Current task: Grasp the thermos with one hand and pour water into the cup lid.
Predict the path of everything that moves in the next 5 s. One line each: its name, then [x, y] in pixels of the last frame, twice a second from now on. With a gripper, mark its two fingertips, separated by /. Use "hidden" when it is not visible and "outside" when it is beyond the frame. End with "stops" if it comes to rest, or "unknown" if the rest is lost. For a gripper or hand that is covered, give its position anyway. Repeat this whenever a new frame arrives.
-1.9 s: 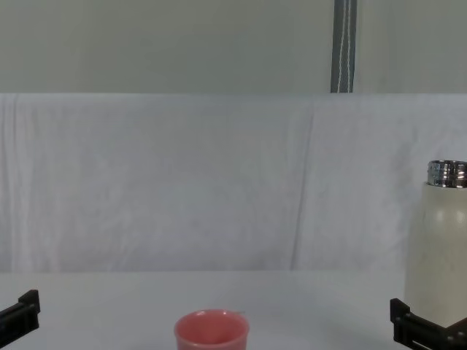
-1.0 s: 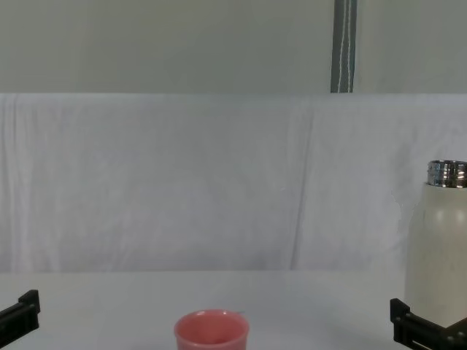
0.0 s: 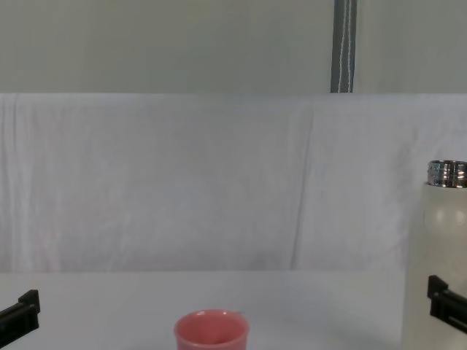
cream thermos with steel neck: [441, 277] [441, 277] [441, 277] [441, 277] [440, 276] [438, 275] [437, 275] [437, 275] [438, 275] [438, 275] [430, 247]
robot's right gripper: [431, 276]/outside [434, 265]/outside [429, 270]/outside [419, 276]/outside [410, 274]/outside [405, 271]/[466, 269] [401, 269]/[461, 267] [395, 267]/[453, 263] [397, 267]/[453, 264] [398, 267]/[453, 264] [390, 241]/[445, 234]

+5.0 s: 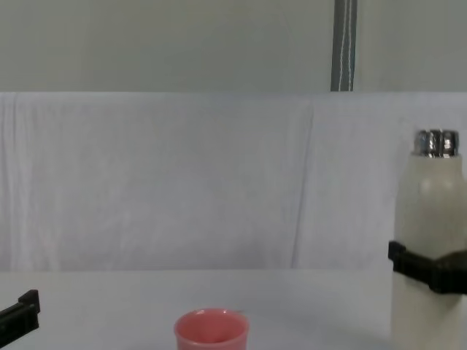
cream thermos with steel neck: [430, 247] [429, 218] [417, 201] [401, 185] [370, 176] [347, 187] [328, 214] [317, 236] [308, 256] [309, 279] [314, 281]
robot's right gripper: [390, 241]/[445, 234] [388, 217]/[443, 207] [393, 210]/[447, 194] [363, 198]/[410, 167] [338, 196]/[376, 151] [321, 214]/[351, 161] [309, 244]/[333, 186] [300, 266]/[320, 204] [296, 287]/[310, 222] [296, 309]/[308, 243] [305, 314]/[315, 247]

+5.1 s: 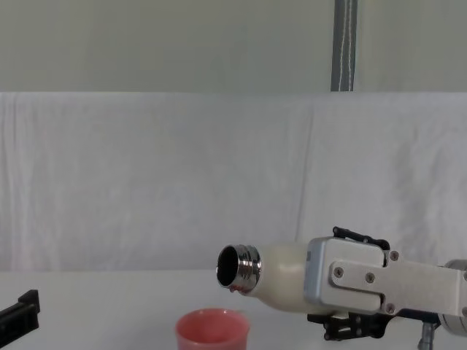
cream thermos with steel neck: [315, 281] [313, 274] [312, 274] [314, 271] [315, 263] [314, 258] [313, 255] stops
robot's right gripper: [306, 312]/[315, 245] [307, 305]/[314, 238] [307, 304]/[310, 237] [310, 302]/[311, 235] [313, 293]/[312, 226] [311, 286]/[309, 219] stops

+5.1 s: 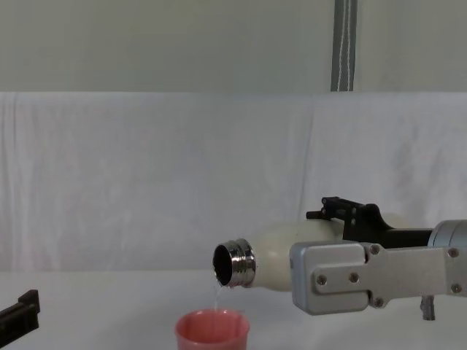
cream thermos with steel neck: [311, 252] [310, 252] [309, 252] [308, 251] [307, 244] [304, 229] [319, 197] [346, 183] [377, 191] [401, 214] [415, 235]
robot's right gripper: [311, 282]/[308, 216] [312, 284]/[308, 217] [311, 283]/[307, 217] [309, 282]/[305, 216] [305, 276]/[307, 209] [293, 259]/[305, 193] [298, 222]/[328, 165] [314, 202]/[356, 159] [340, 199]/[389, 175] [364, 217]/[414, 202] [377, 236]/[427, 223]

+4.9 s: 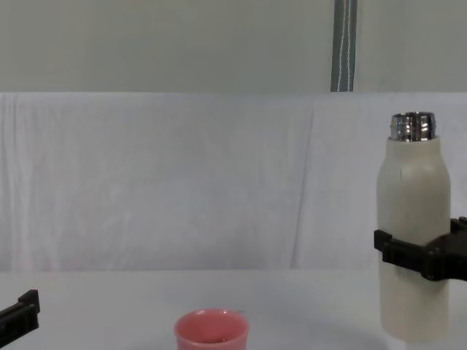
cream thermos with steel neck: [414, 230] [422, 255] [422, 265] [421, 269] [421, 270] [421, 271] [422, 272] stops
robot's right gripper: [375, 231]/[425, 218] [383, 253]/[434, 241] [383, 263]/[435, 251] [382, 265]/[433, 255] [382, 265]/[433, 257] [382, 265]/[434, 257] [382, 266]/[433, 257] [381, 265]/[435, 257] [380, 264]/[433, 256] [384, 264]/[439, 256] [389, 262]/[444, 254]

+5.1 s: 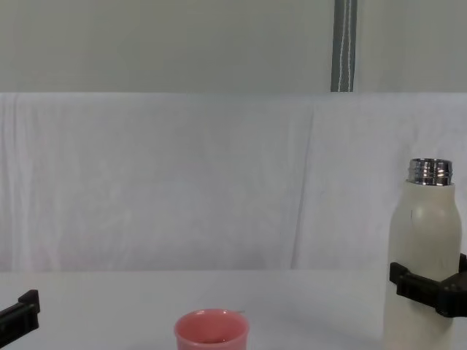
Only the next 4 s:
robot's right gripper: [390, 263]/[445, 254] [395, 266]/[451, 258] [399, 268]/[456, 260] [409, 277]/outside [413, 286]/outside [401, 300]/[463, 286] [373, 320]/[435, 305] [354, 339]/[415, 321] [354, 339]/[416, 322]

